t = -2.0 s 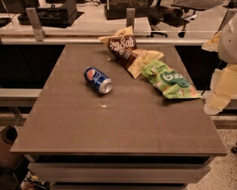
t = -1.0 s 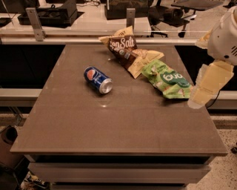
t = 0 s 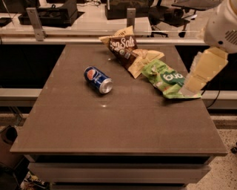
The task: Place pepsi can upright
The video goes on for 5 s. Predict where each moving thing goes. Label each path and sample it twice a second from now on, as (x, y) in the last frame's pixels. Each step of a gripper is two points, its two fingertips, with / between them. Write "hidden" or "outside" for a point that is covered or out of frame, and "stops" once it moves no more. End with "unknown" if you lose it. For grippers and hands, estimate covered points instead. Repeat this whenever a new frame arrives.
robot gripper with yellow fingers: (185, 94)/(198, 36) (166, 76)/(186, 25) (141, 69)/(163, 23) (124, 69)/(154, 31) (111, 68)/(147, 35) (102, 68)/(141, 37) (95, 72)/(135, 42) (88, 73)/(127, 44) (81, 74)/(120, 45) (79, 75)/(118, 48) (77, 76)/(116, 50)

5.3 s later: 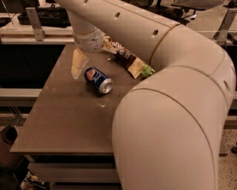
blue Pepsi can: (98, 80) (98, 80) (98, 80) (98, 80) (98, 80) (98, 80) (99, 79) (99, 78) (98, 78) (100, 77) (104, 75)
robot gripper with yellow fingers: (76, 77)/(115, 52) (79, 80)/(120, 57) (80, 81)/(121, 59) (79, 82)/(119, 59) (79, 84)/(117, 60) (81, 85)/(113, 65) (86, 83)/(109, 68) (90, 81)/(105, 70) (90, 81)/(104, 70) (91, 80)/(106, 69) (95, 78)/(110, 68)

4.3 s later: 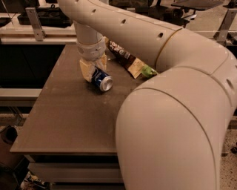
blue Pepsi can: (98, 78) (103, 76) (111, 73) (115, 69) (117, 65) (116, 62) (116, 59) (114, 59) (109, 59) (103, 59) (99, 61)
robot gripper with yellow fingers: (90, 81)/(104, 70) (94, 79)/(109, 68) (101, 76)/(116, 66) (105, 70)/(119, 60) (107, 66)/(120, 56) (107, 63)/(118, 54) (106, 60)/(117, 51) (104, 61)/(115, 51) (100, 60)/(110, 50) (95, 61)/(104, 51) (90, 62)/(100, 53)

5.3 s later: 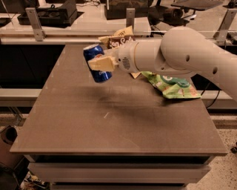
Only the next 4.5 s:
blue Pepsi can: (97, 63) (96, 65) (94, 67) (93, 71) (93, 74) stops
robot gripper with yellow fingers: (89, 64)/(98, 55) (88, 66)/(98, 57) (87, 68)/(98, 59) (86, 72)/(98, 63) (85, 75)/(97, 66) (85, 76)/(96, 67) (84, 76)/(96, 67) (83, 76)/(97, 67) (80, 79)/(101, 66) (76, 82)/(105, 64)

